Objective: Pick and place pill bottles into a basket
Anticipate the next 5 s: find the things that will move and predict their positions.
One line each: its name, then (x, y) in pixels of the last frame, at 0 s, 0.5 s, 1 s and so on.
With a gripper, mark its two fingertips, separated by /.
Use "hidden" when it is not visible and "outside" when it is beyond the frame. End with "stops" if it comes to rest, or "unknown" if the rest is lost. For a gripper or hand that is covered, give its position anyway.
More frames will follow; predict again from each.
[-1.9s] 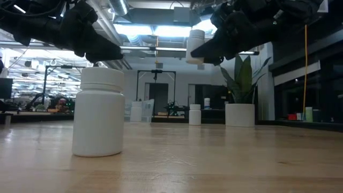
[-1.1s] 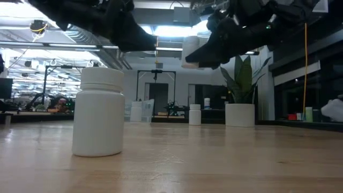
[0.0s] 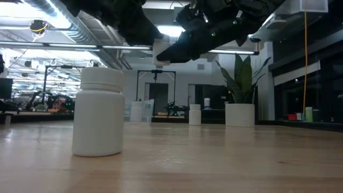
white pill bottle: (162, 50) (162, 51) (162, 51) (162, 51) (162, 51) (159, 51) (145, 54) (128, 58) (115, 61) hidden hidden
robot's left gripper: (161, 45)/(162, 38) (160, 44)/(161, 38) (162, 48)/(163, 41) (163, 45)/(164, 39) (163, 44)/(164, 41) (160, 46)/(160, 42) (151, 44)/(151, 41) (128, 42)/(129, 40) (112, 59)/(114, 58) (105, 69)/(110, 69) (101, 77)/(107, 76)
robot's right gripper: (158, 59)/(157, 61) (158, 59)/(158, 62) (158, 59)/(158, 61) (158, 59)/(158, 62) (158, 60)/(158, 62) (158, 58)/(158, 62) (161, 51)/(161, 54) (170, 65)/(170, 65) (178, 74)/(178, 74) stops

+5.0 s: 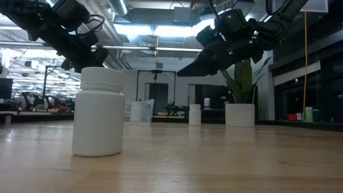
robot's left gripper: (101, 77)/(107, 76) (101, 82)/(106, 83) (101, 90)/(107, 91) (102, 96)/(108, 97) (104, 96)/(110, 96) (103, 98)/(109, 98) stops

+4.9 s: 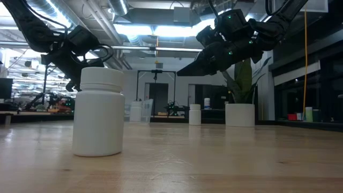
robot's left gripper: (102, 99)/(109, 99) (110, 91)/(117, 90) (115, 67)/(120, 65) (113, 55)/(110, 51) (114, 55)/(113, 55) (120, 55)/(120, 55) (125, 61)/(125, 61) (127, 43)/(127, 42) (123, 30)/(123, 30) (120, 27)/(120, 26) (121, 29)/(121, 29)
robot's right gripper: (178, 74)/(178, 74) (178, 74)/(178, 74) (176, 68)/(176, 68) (175, 67)/(175, 67) (175, 66)/(175, 66) (179, 58)/(179, 58) (221, 54)/(221, 54) (307, 5)/(307, 5) outside outside outside

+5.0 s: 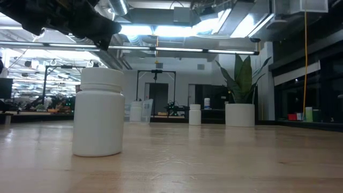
robot's left gripper: (121, 29)/(121, 29) (118, 37)/(118, 37) (120, 38)/(120, 38) stops

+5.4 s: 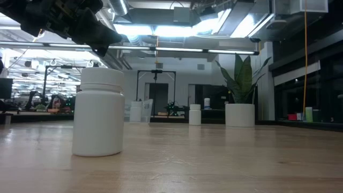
white pill bottle: hidden (260, 32) (197, 53) (185, 59) (180, 63) (177, 63) (173, 61) (170, 59) stops
robot's left gripper: (121, 39)/(121, 39) (124, 42)/(118, 36) (125, 43)/(117, 34) (130, 39)/(124, 31) (148, 53)/(146, 46) (164, 61)/(163, 56) (169, 57)/(168, 52) (169, 57)/(168, 52) (169, 56)/(168, 52) (168, 59)/(167, 56) (173, 59)/(172, 56)
robot's right gripper: outside outside/(257, 18) (202, 35)/(195, 43) (189, 46)/(184, 51) (183, 51)/(179, 55) (184, 54)/(180, 57) (179, 43)/(175, 47) (175, 47)/(170, 50) (171, 45)/(167, 47) (171, 45)/(167, 47) (173, 46)/(169, 49)

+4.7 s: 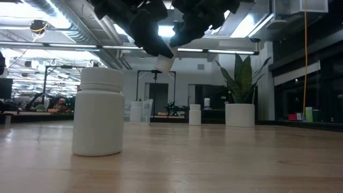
white pill bottle: (167, 57) (168, 59) (169, 60) (168, 60) (168, 60) (162, 56) (151, 54) (139, 60) (135, 63) (136, 63) (137, 69)
robot's left gripper: (172, 60)/(171, 57) (171, 61)/(170, 58) (171, 62)/(170, 59) (171, 61)/(170, 59) (170, 62)/(169, 60) (165, 50)/(164, 48) (152, 56)/(152, 54) (140, 63)/(141, 60) (137, 65)/(137, 62) (137, 64)/(137, 62) (138, 71)/(139, 69)
robot's right gripper: (171, 45)/(167, 47) (174, 47)/(169, 50) (174, 47)/(169, 50) (174, 48)/(169, 50) (174, 46)/(167, 50) (179, 46)/(175, 47) (189, 70)/(189, 70) (201, 78)/(201, 78) (206, 70)/(205, 70) stops

